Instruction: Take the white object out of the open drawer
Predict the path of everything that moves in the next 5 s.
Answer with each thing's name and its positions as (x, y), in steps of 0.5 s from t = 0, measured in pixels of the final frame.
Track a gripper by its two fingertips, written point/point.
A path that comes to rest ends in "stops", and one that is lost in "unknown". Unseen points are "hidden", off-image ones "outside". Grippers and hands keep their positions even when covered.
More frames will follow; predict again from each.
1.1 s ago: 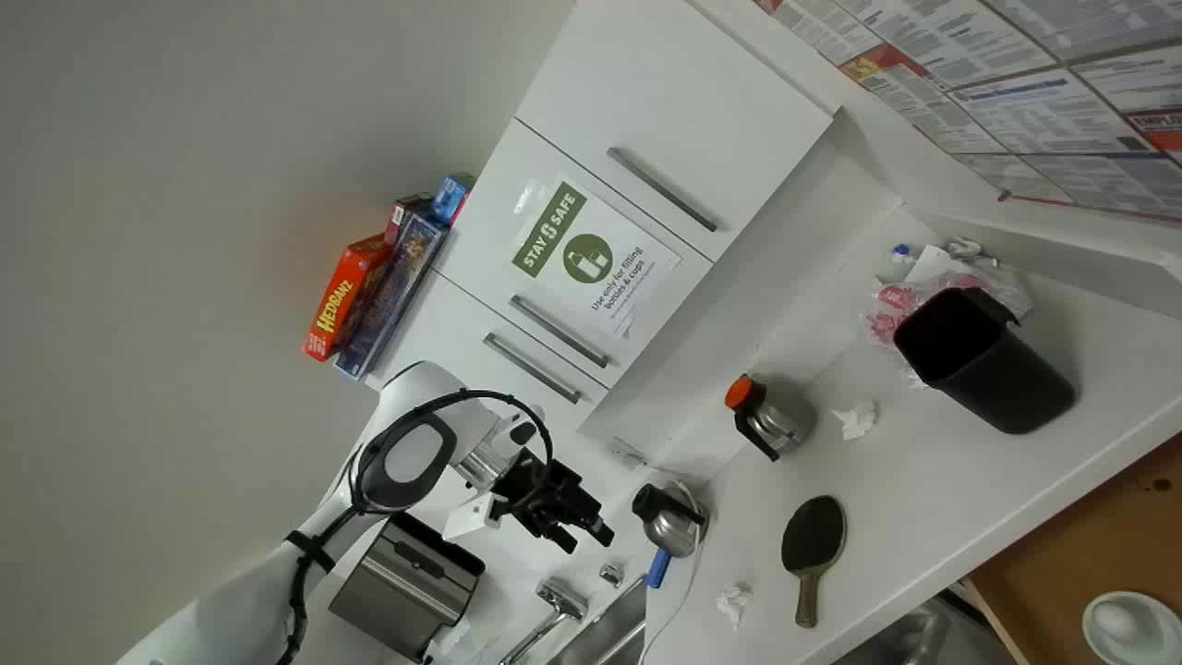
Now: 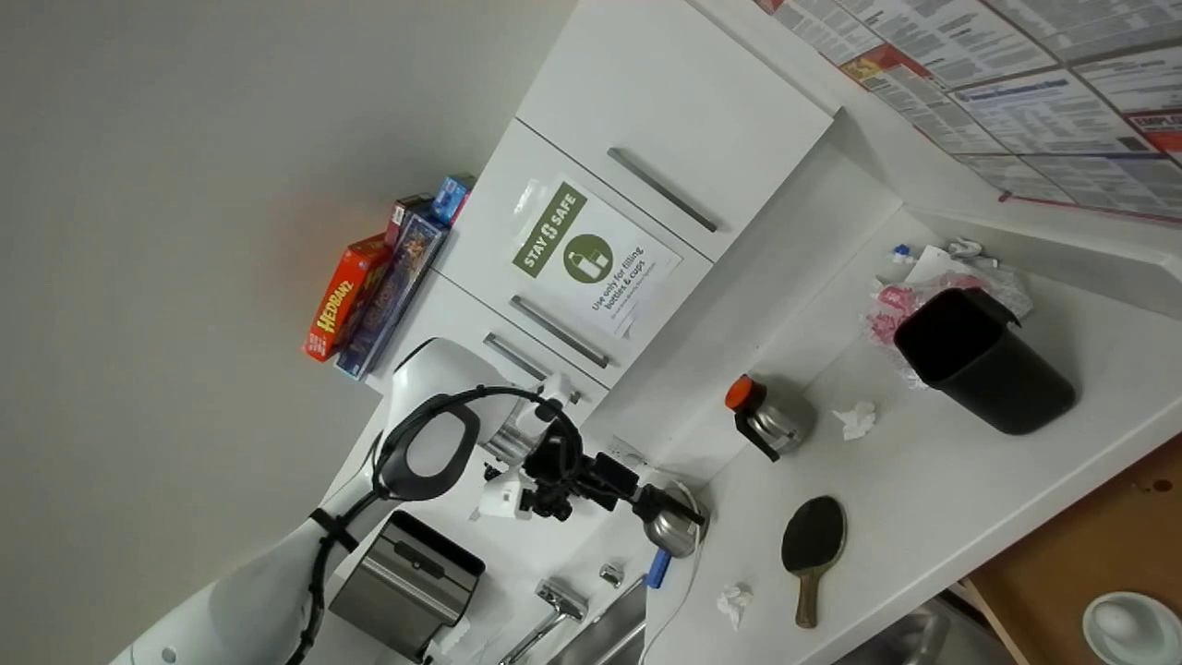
gripper: (650, 504)/(615, 504) (775, 496)/(733, 481) (901, 558)/(847, 524) (908, 563)/(853, 528) (973, 579)/(906, 554) (1101, 601)/(1017, 587) (1105, 594)/(1021, 581) (1097, 583)/(1020, 580) (1132, 606)/(1050, 603) (1158, 622)/(1074, 618) (1162, 622)/(1109, 621)

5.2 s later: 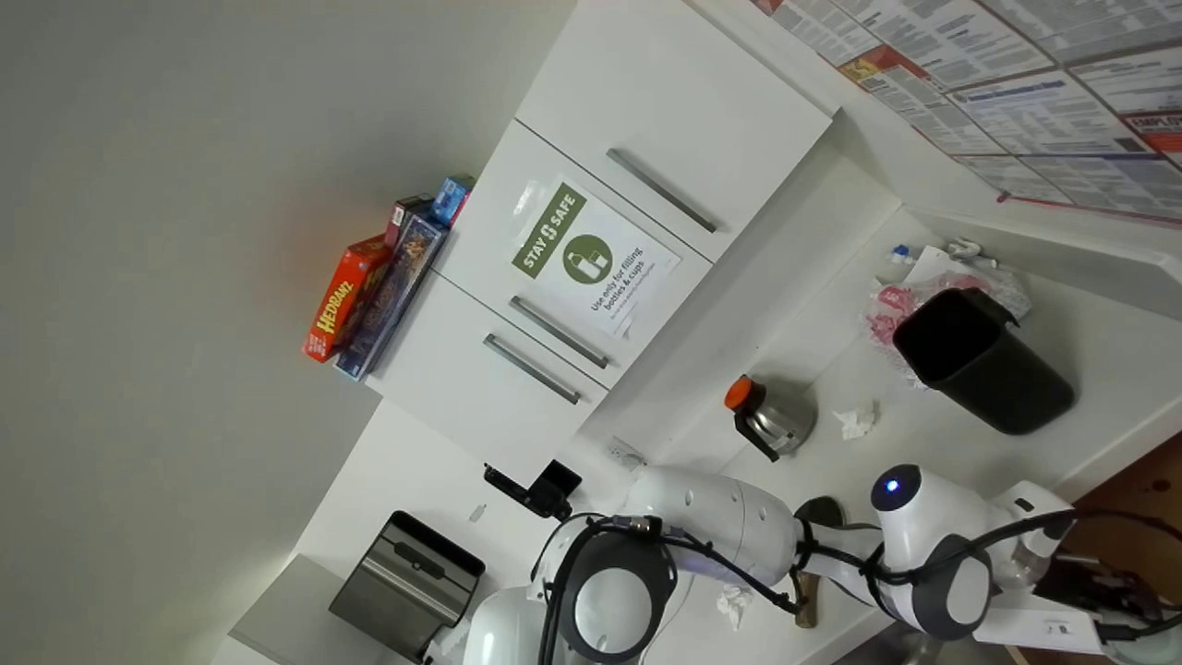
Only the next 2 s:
white bowl: (1140, 634) (1131, 622) (1077, 588) (966, 532) (879, 488)
gripper: (1159, 619)/(1114, 618) (1152, 607)/(1107, 603) (1092, 574)/(1049, 572) (960, 502)/(930, 506) (883, 473)/(859, 480)

